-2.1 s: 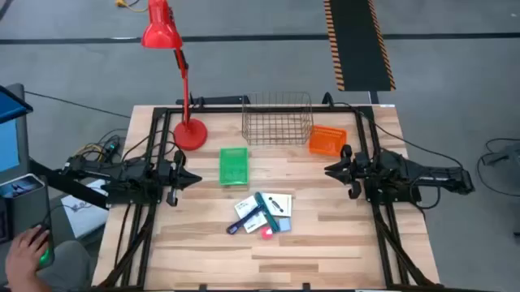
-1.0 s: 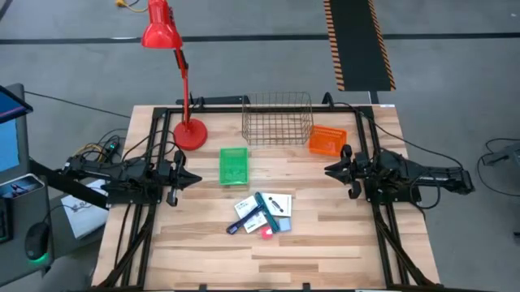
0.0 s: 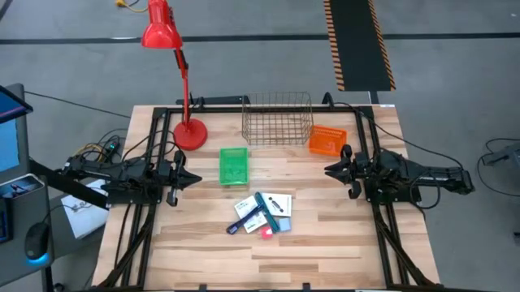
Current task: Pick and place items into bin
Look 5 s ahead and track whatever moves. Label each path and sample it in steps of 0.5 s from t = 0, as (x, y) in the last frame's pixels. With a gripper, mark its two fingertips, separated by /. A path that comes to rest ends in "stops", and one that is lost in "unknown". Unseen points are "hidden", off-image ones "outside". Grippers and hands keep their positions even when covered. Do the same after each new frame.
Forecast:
robot's right gripper: (325, 172)/(324, 169) (325, 172)/(324, 169) (325, 172)/(324, 169) (325, 172)/(324, 169) (325, 172)/(324, 169) (325, 171)/(325, 168) (330, 159)/(330, 156) (323, 157)/(322, 154) (296, 182)/(296, 179) (290, 194)/(290, 191) (292, 208)/(291, 199)

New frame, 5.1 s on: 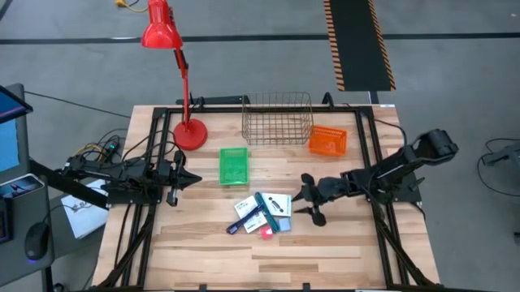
robot's right gripper: (294, 213)/(291, 203) (292, 223)/(288, 210) (287, 227)/(282, 214) (288, 228)/(284, 215) stops

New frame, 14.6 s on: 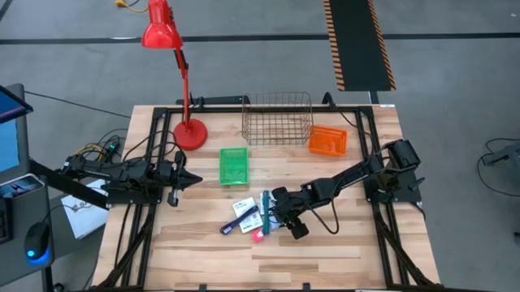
light blue sharpener: (275, 222) (275, 222) (277, 222) hidden hidden hidden hidden hidden hidden hidden (337, 143)
robot's right gripper: (279, 226)/(275, 217) (278, 226)/(275, 217) (283, 228)/(279, 219) (289, 226)/(285, 217) (294, 212)/(291, 203) (303, 199)/(301, 190) (313, 176)/(312, 167) (321, 157)/(321, 147) (325, 145)/(326, 134) (324, 146)/(325, 135) (319, 158)/(318, 147)

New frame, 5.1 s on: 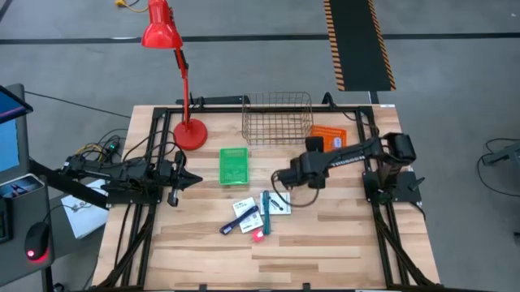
robot's right gripper: (317, 162)/(316, 151) (287, 204)/(285, 195) (265, 239)/(261, 228) (261, 241)/(256, 231) (261, 242)/(256, 231) (261, 241)/(256, 231) (260, 239)/(256, 231) (265, 236)/(261, 229) (290, 211)/(286, 204) (304, 192)/(300, 184) (305, 177)/(302, 169)

